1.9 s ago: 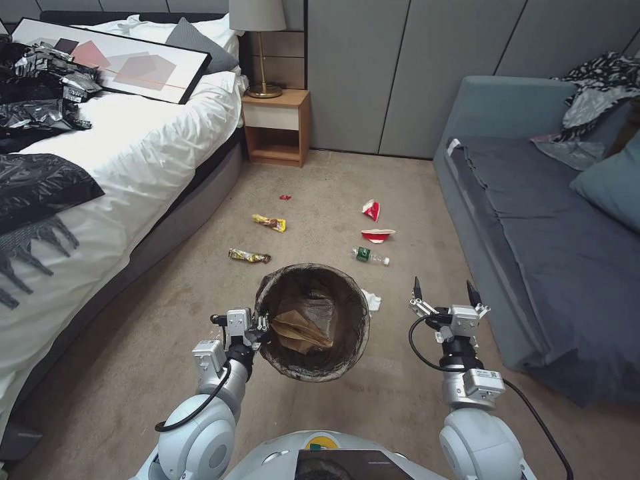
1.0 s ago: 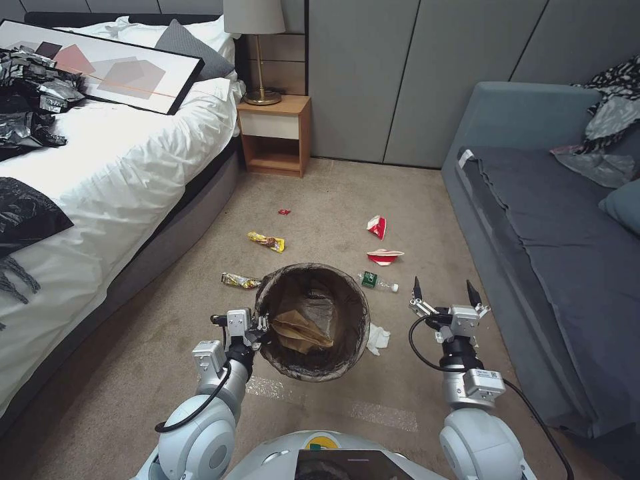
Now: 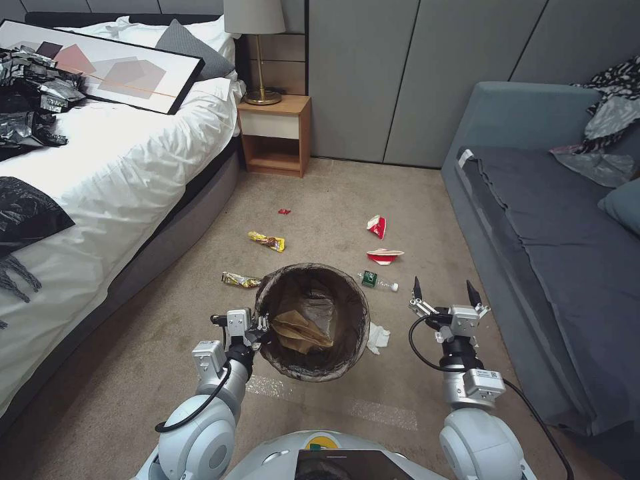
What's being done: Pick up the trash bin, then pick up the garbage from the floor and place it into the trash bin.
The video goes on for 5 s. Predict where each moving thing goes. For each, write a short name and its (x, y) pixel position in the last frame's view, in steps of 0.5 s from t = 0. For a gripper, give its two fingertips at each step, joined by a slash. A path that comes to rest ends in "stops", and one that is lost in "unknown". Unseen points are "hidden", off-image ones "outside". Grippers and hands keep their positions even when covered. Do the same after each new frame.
round trash bin with dark liner: (312, 322) (312, 322) (312, 322) (309, 318) (307, 314) stops
robot's left gripper: (270, 304)/(271, 304) (270, 304)/(271, 303) (270, 304)/(271, 304) (263, 298)/(264, 298) stops
robot's right gripper: (467, 281)/(418, 278) (467, 282)/(418, 278) (467, 282)/(418, 278) (467, 280)/(420, 276) (460, 268)/(413, 269) (428, 281)/(391, 287) (413, 296)/(380, 302) (397, 309)/(367, 318) (396, 320)/(368, 328) (392, 325)/(365, 333) (387, 327)/(360, 335)

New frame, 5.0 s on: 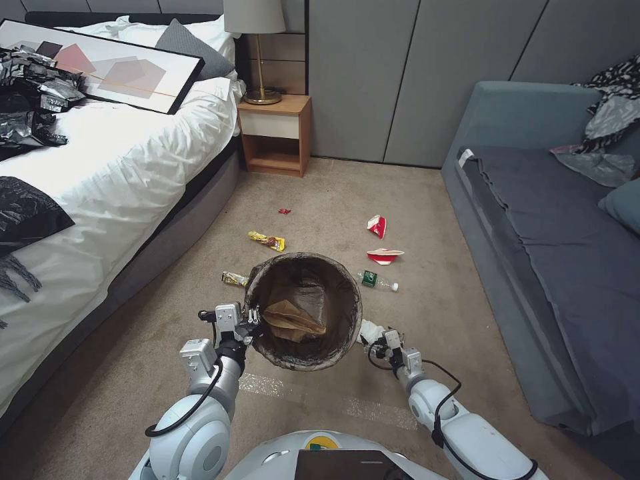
round trash bin with dark liner: (303, 311) (303, 310) (303, 309) (303, 308) (303, 309) (304, 308) (306, 309) (310, 315) (313, 320) stops
crumpled white tissue: (373, 337) (373, 337) (373, 337) (373, 337) (373, 336) (374, 334) (383, 314) (403, 266) (415, 221) (390, 202) (344, 242)
robot's left gripper: (260, 295)/(261, 295) (260, 294)/(261, 294) (260, 293)/(261, 293) (260, 293)/(261, 293) (260, 293)/(261, 293) (260, 292)/(261, 292) (261, 292)/(262, 291) (266, 296)/(267, 296) (270, 303)/(271, 303) stops
robot's right gripper: (387, 327)/(360, 335) (383, 329)/(357, 336) (382, 334)/(356, 341) (385, 336)/(359, 342) (380, 334)/(355, 339) (375, 336)/(363, 339) (373, 333)/(373, 333) (389, 298)/(389, 298) (424, 220)/(424, 220) (398, 202)/(398, 202) (344, 258)/(344, 258)

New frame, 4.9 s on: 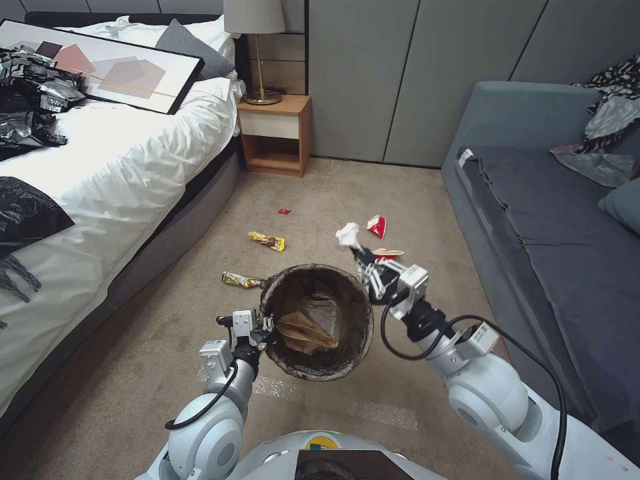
crumpled white tissue: (348, 236) (327, 268) (312, 297) (323, 310) (330, 319) stops
clear plastic bottle with green label: (378, 282) (378, 282) (378, 282) (378, 282) (378, 282) (378, 282) (378, 282) (378, 282) (378, 282) (378, 285) (382, 303)
robot's right gripper: (353, 245)/(353, 245) (321, 293)/(320, 293) (315, 300)/(311, 304) (320, 294)/(300, 314) (331, 285)/(300, 313) (343, 269)/(310, 294) (468, 237)/(419, 238) (485, 282)/(434, 278) (480, 288)/(430, 284) stops

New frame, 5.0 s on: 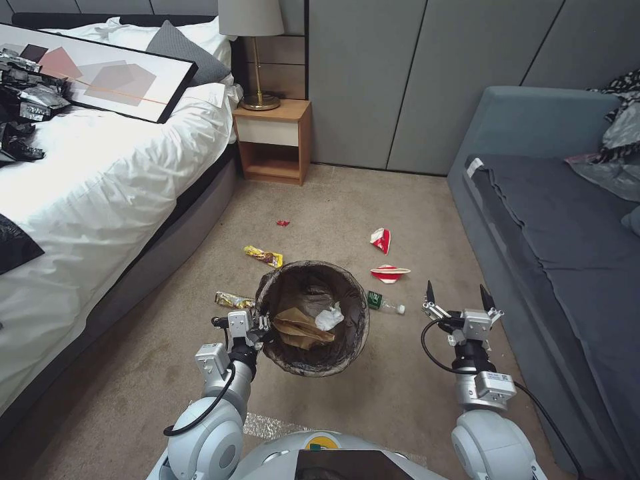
clear plastic bottle with green label: (382, 303) (386, 319) (391, 338) (397, 360) (401, 378) stops
robot's right gripper: (481, 286)/(431, 281) (481, 285)/(431, 281) (481, 285)/(431, 281) (480, 285)/(430, 280) (482, 284)/(432, 278) (482, 275)/(433, 276) (457, 261)/(419, 274) (429, 270)/(405, 295) (421, 313)/(408, 344) (419, 336)/(410, 369) (410, 347)/(400, 380)

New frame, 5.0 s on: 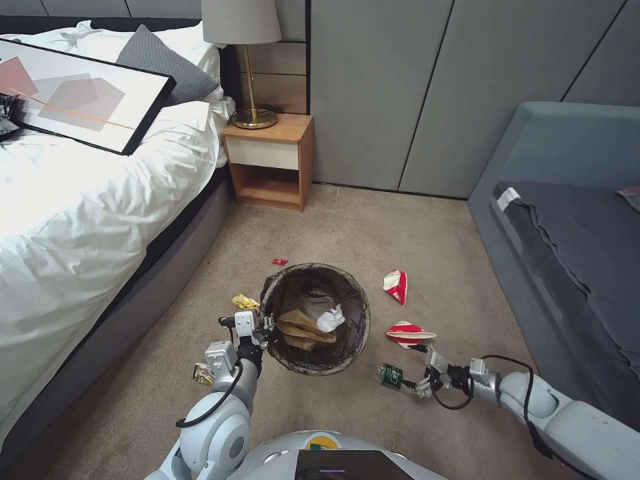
clear plastic bottle with green label: (402, 381) (402, 381) (402, 381) (402, 381) (399, 380) (397, 379) (399, 363) (403, 288) (394, 247) (375, 229) (345, 271)
robot's right gripper: (410, 347)/(400, 380) (401, 348)/(391, 378) (393, 354)/(382, 385) (393, 363)/(383, 394) (400, 369)/(389, 399) (394, 374)/(389, 388) (395, 373)/(391, 383) (399, 306)/(392, 313) (414, 215)/(401, 220) (381, 217)/(368, 225) (343, 263)/(332, 275)

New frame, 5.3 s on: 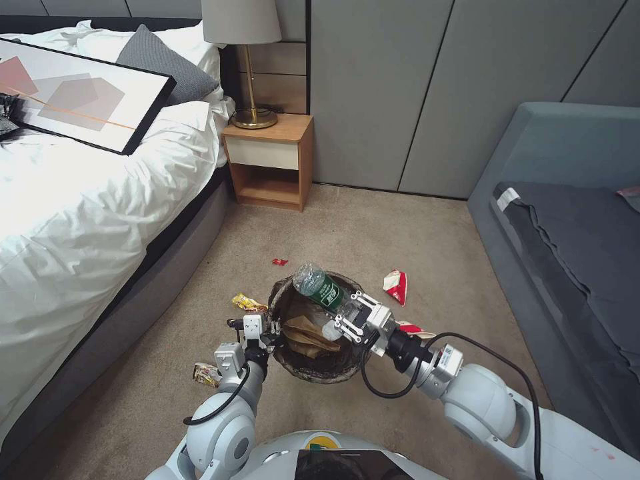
clear plastic bottle with green label: (329, 296) (323, 313) (317, 326) (311, 340) (306, 344) stops
robot's right gripper: (328, 288)/(319, 301) (320, 305)/(311, 317) (330, 297)/(308, 325) (347, 270)/(317, 304) (445, 214)/(398, 224) (501, 260)/(447, 260) (497, 300)/(445, 293) (493, 298)/(442, 292) (489, 297)/(439, 291) (490, 296)/(439, 291) (499, 290)/(447, 286)

